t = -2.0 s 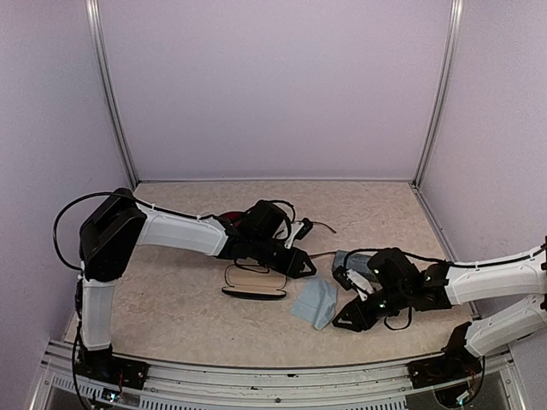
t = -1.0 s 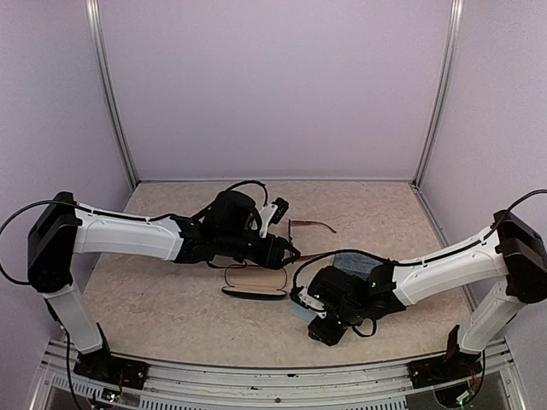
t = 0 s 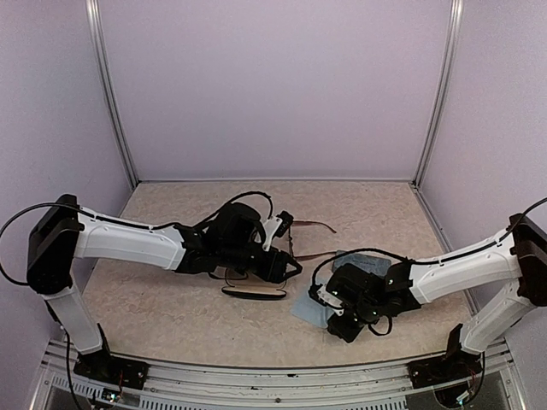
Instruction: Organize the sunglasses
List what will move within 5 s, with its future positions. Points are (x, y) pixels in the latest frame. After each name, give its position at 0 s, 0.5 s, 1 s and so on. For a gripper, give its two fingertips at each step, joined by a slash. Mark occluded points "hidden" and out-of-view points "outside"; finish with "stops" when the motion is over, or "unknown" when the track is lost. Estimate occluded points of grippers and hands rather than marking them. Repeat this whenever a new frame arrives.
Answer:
light blue cleaning cloth: (315, 302) (315, 303) (318, 304) (320, 305) (320, 305) (320, 305) (318, 303) (315, 301) (312, 301) (314, 319) (315, 333)
robot's left gripper: (287, 264)/(301, 270) (294, 285)/(305, 296) (303, 309)/(309, 324) (303, 313)/(307, 328) (307, 314)/(309, 326) (307, 319)/(307, 321) (306, 318)/(306, 318) (308, 304)/(308, 304) (306, 284)/(306, 284) (306, 300)/(306, 300) (301, 323)/(301, 323)
robot's right gripper: (329, 331)/(335, 324) (332, 330)/(334, 328) (338, 323)/(338, 323) (343, 323)/(343, 323) (342, 323)/(342, 323) (342, 323)/(342, 322) (340, 320)/(341, 319) (336, 310)/(336, 310) (334, 296)/(334, 296) (336, 304)/(336, 304) (335, 326)/(336, 326)

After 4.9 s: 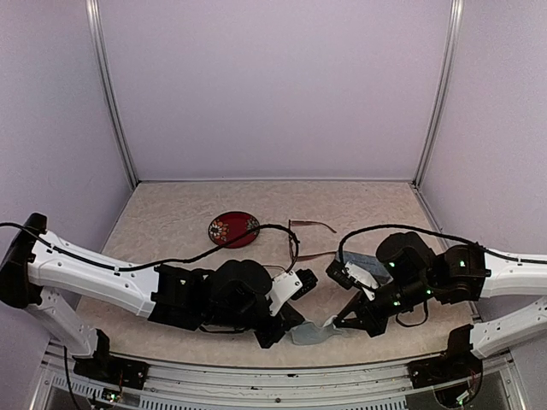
light blue cleaning cloth: (316, 332) (313, 337) (309, 330) (309, 327) (309, 327) (309, 328) (309, 325) (309, 323) (309, 326) (309, 329) (309, 331)
robot's left gripper: (301, 320)/(302, 321) (295, 325)/(295, 326) (290, 315)/(291, 315) (290, 305)/(290, 305) (292, 313)/(292, 313) (293, 314)/(293, 314) (294, 303)/(294, 303) (295, 302)/(295, 302) (293, 315)/(294, 315) (294, 323)/(294, 324) (295, 328)/(295, 328)
robot's right gripper: (336, 324)/(336, 323) (336, 332)/(336, 332) (336, 321)/(336, 321) (334, 310)/(335, 310) (333, 314)/(333, 314) (334, 321)/(334, 321) (333, 313)/(333, 312) (332, 311)/(333, 311) (331, 317)/(332, 316) (334, 324)/(334, 324) (335, 327)/(335, 327)

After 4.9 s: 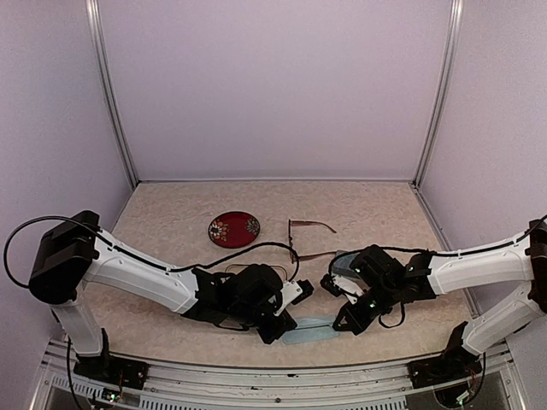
robot's left gripper: (294, 327)/(295, 327) (294, 331)/(294, 331) (293, 335)/(294, 335) (294, 337)/(294, 337) (290, 339)/(292, 344) (286, 327)/(293, 337) (280, 308)/(290, 318) (278, 316)/(288, 326) (281, 317)/(289, 324) (284, 321)/(287, 324) (287, 325)/(287, 325)
robot's right gripper: (335, 327)/(335, 326) (335, 328)/(335, 328) (335, 330)/(335, 330) (335, 332)/(336, 332) (336, 336)/(341, 331) (332, 330)/(344, 321) (334, 320)/(345, 314) (328, 321)/(337, 316) stops

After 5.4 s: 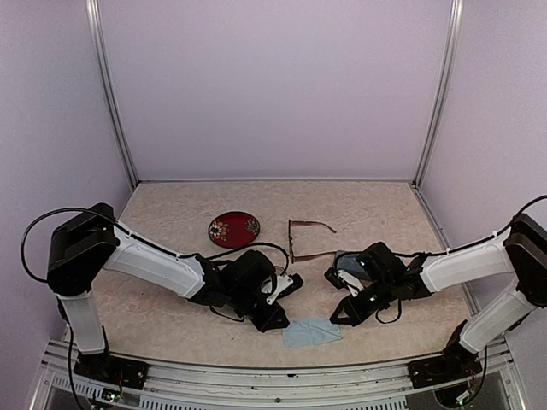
light blue cleaning cloth: (310, 332) (304, 320) (285, 314) (257, 298) (249, 290) (252, 288) stops
robot's left gripper: (287, 325)/(287, 325) (284, 317)/(284, 317) (263, 312)/(264, 312) (235, 286)/(235, 287) (224, 277)/(224, 277) (231, 277)/(232, 277) (235, 279)/(235, 279) stops
robot's right gripper: (332, 320)/(332, 320) (321, 307)/(321, 307) (304, 299)/(304, 299) (280, 292)/(280, 292) (269, 281)/(269, 281) (273, 279)/(273, 279) (276, 283)/(276, 283) stops

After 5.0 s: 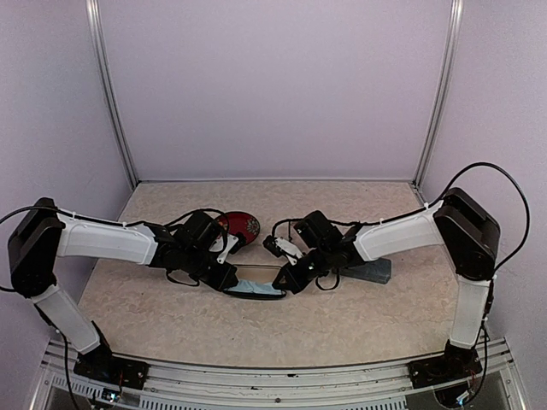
light blue cleaning cloth: (254, 289) (255, 289) (263, 286) (272, 283) (274, 282) (274, 282) (275, 282) (276, 286) stops
robot's left gripper: (236, 283)/(236, 283) (235, 282)/(237, 283) (232, 276)/(239, 280) (217, 251)/(233, 258) (222, 248)/(239, 255) (241, 268)/(256, 275) (244, 274)/(257, 280) (251, 270)/(261, 274) (255, 272)/(261, 274) (258, 272)/(260, 272) (261, 272)/(261, 272)
robot's right gripper: (275, 286)/(275, 285) (275, 288)/(276, 287) (274, 285)/(279, 281) (295, 250)/(308, 243) (296, 261)/(308, 253) (296, 275)/(305, 269) (295, 277)/(302, 273) (296, 275)/(302, 272) (298, 280)/(304, 277) (300, 284)/(306, 280) (300, 279)/(305, 275)

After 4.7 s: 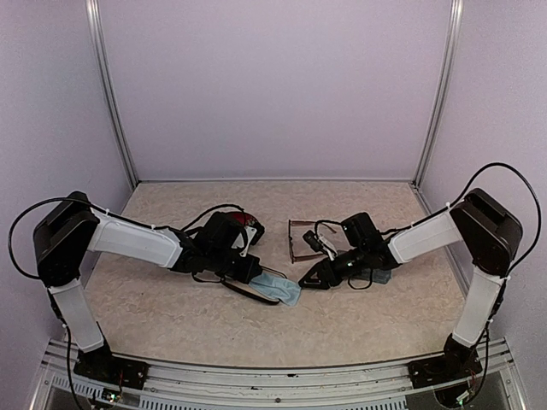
robot's right gripper: (300, 284)/(306, 280) (299, 280)/(304, 276) (293, 287)/(297, 283) (293, 289)/(297, 285) (295, 290)/(299, 286) (296, 290)/(300, 286) (296, 291)/(300, 286) (296, 291)/(300, 287) (296, 294)/(299, 291) (295, 291)/(295, 291) (294, 290)/(294, 290)

